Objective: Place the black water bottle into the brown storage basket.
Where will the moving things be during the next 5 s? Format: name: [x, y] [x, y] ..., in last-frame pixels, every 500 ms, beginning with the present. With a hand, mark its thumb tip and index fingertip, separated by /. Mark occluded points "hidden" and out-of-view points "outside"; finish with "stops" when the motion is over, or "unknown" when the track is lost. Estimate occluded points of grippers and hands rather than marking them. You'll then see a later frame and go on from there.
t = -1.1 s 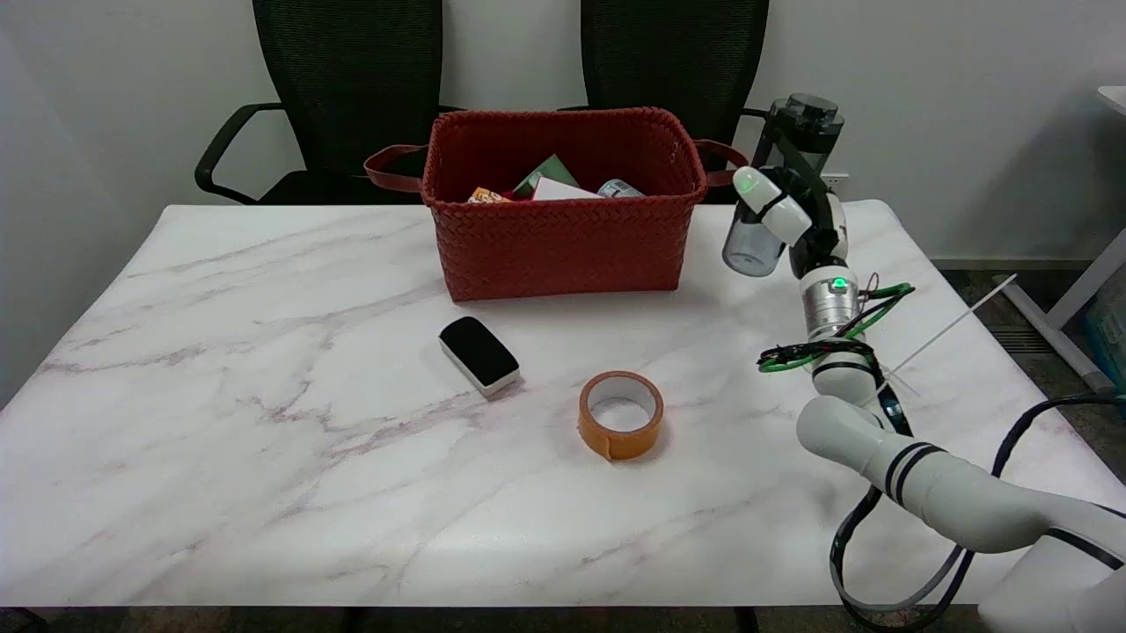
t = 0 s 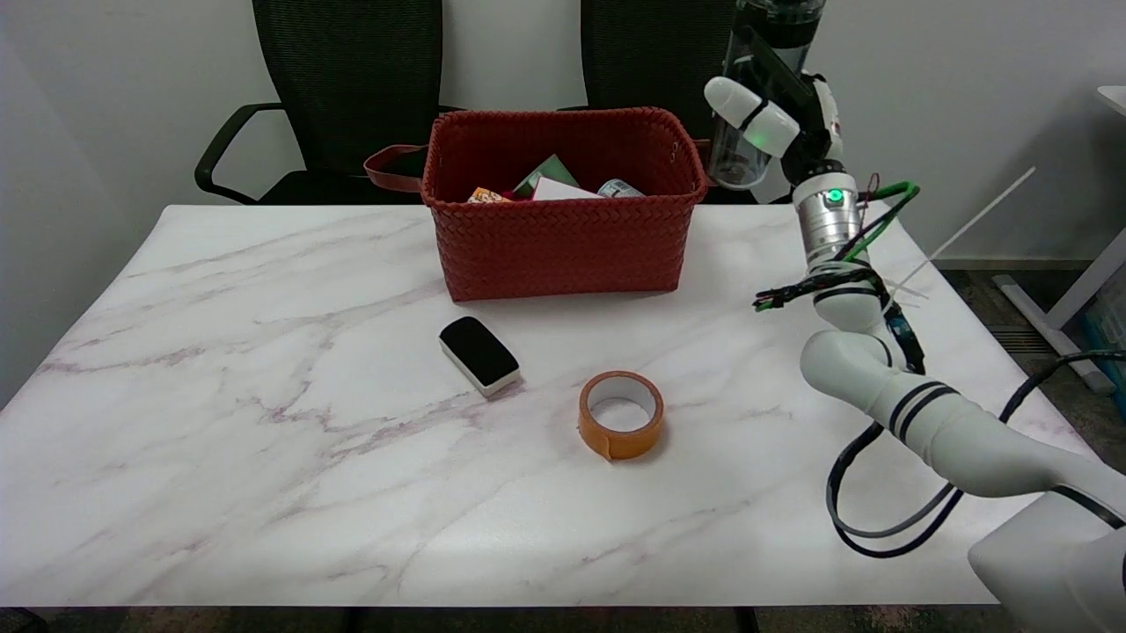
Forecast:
black water bottle: [764, 81] [706, 74] [648, 68] [609, 80] [582, 104] [575, 117] [581, 121] [584, 127] [591, 153] [600, 185] [600, 185]
white robot hand: [711, 88]/[746, 65] [652, 86]/[687, 58] [593, 84]/[629, 52] [556, 102]/[590, 65] [533, 135]/[566, 90] [528, 148]/[559, 101] [535, 149]/[564, 103] [537, 155]/[563, 101] [536, 153]/[583, 82] [535, 149]/[607, 60] [605, 86]/[687, 16]

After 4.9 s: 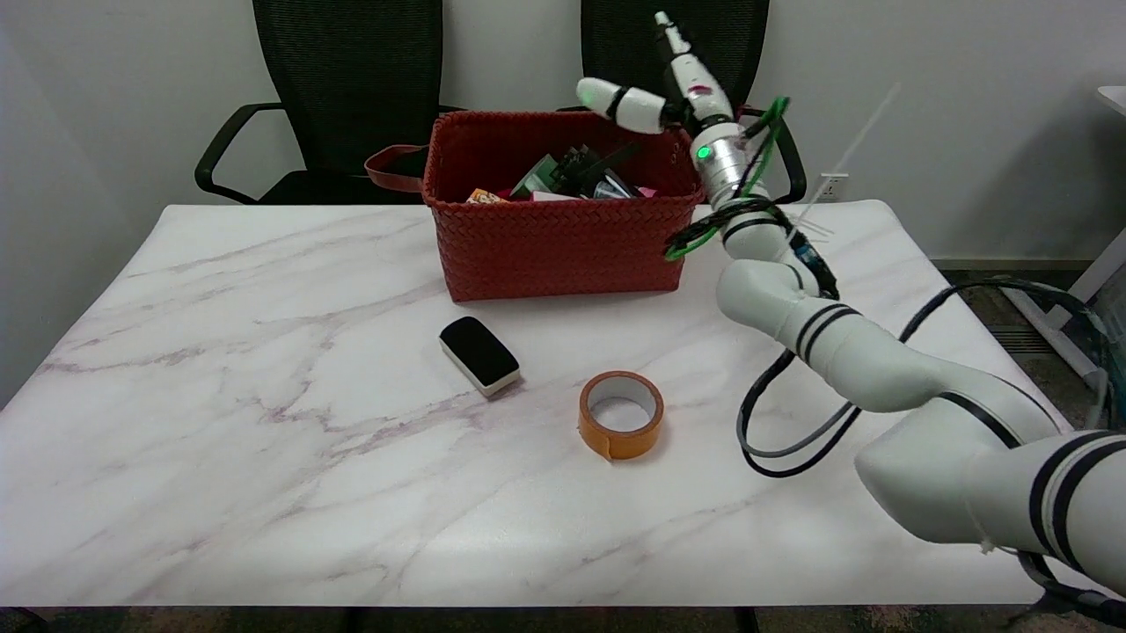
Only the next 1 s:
white robot hand: [581, 88]/[660, 16] [700, 77]/[797, 18] [799, 109]/[918, 46]

